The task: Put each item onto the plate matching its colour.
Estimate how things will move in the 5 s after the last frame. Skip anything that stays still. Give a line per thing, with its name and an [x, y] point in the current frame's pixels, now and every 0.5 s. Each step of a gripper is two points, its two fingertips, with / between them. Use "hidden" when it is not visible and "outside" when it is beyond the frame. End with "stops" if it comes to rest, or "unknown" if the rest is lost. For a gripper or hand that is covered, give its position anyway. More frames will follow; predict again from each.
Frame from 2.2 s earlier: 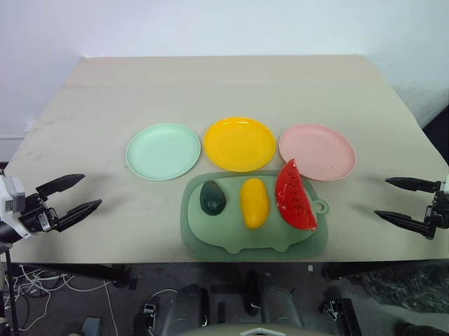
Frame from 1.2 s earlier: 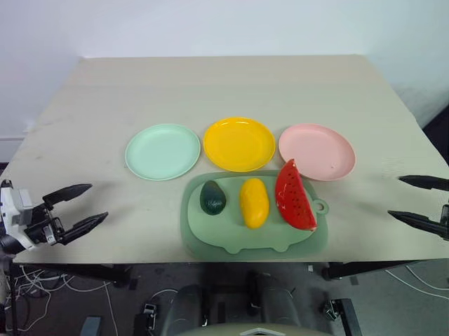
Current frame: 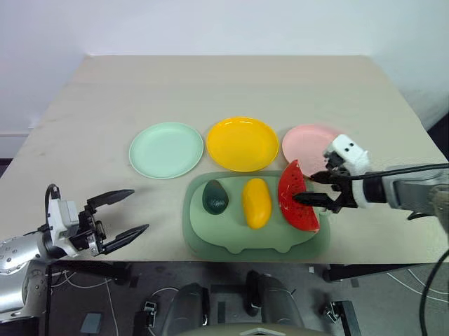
red watermelon slice: [296, 199] [296, 200] [302, 177] [313, 157] [324, 147] [326, 147] [329, 147] stops
yellow mango: [254, 203] [254, 203] [254, 203] [254, 203] [254, 203] [252, 204] [249, 204] [246, 204] [246, 203] [240, 166] [231, 132]
left gripper: [135, 190]/[149, 225] [138, 189]/[153, 221] [138, 186]/[154, 217] [139, 183]/[155, 214] [141, 182]/[157, 213] [140, 186]/[156, 217] [139, 190]/[154, 221] [139, 193]/[155, 224] [149, 190]/[163, 223] [154, 190]/[168, 224] [156, 193]/[170, 227]
right gripper: [308, 177]/[292, 197] [296, 183]/[276, 202] [303, 165]/[283, 179] [315, 148]/[296, 159] [324, 140]/[309, 149] [300, 157]/[283, 167] [277, 173]/[258, 186] [255, 188]/[235, 201] [251, 191]/[230, 204] [244, 158]/[225, 170] [235, 127]/[217, 138]

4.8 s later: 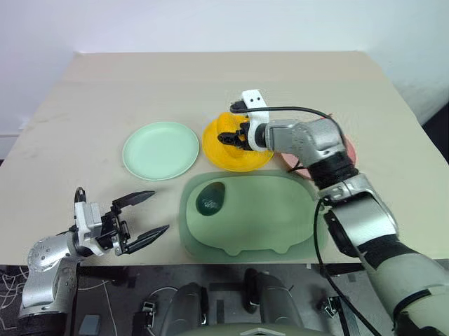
yellow mango: [232, 130] [230, 134] [232, 134] [236, 132] [243, 130] stops
dark green avocado: [212, 199] [212, 199] [212, 199] [212, 199] [212, 199] [213, 198] [214, 197] [215, 194] [201, 178] [166, 147] [166, 150]
left gripper: [156, 192]/[170, 225] [156, 195]/[170, 228] [157, 187]/[171, 221] [171, 185]/[186, 218] [189, 183]/[205, 214] [201, 182]/[219, 210] [210, 181]/[229, 205] [213, 179]/[233, 200] [199, 165]/[219, 182] [161, 136]/[183, 148] [159, 135]/[184, 148]
right gripper: [236, 127]/[217, 137] [234, 127]/[217, 139] [246, 115]/[226, 126] [287, 139]/[272, 160] [323, 173]/[316, 206] [333, 183]/[326, 219] [332, 188]/[324, 225] [331, 189]/[322, 225] [326, 185]/[317, 221] [316, 179]/[307, 216] [314, 180]/[304, 215]

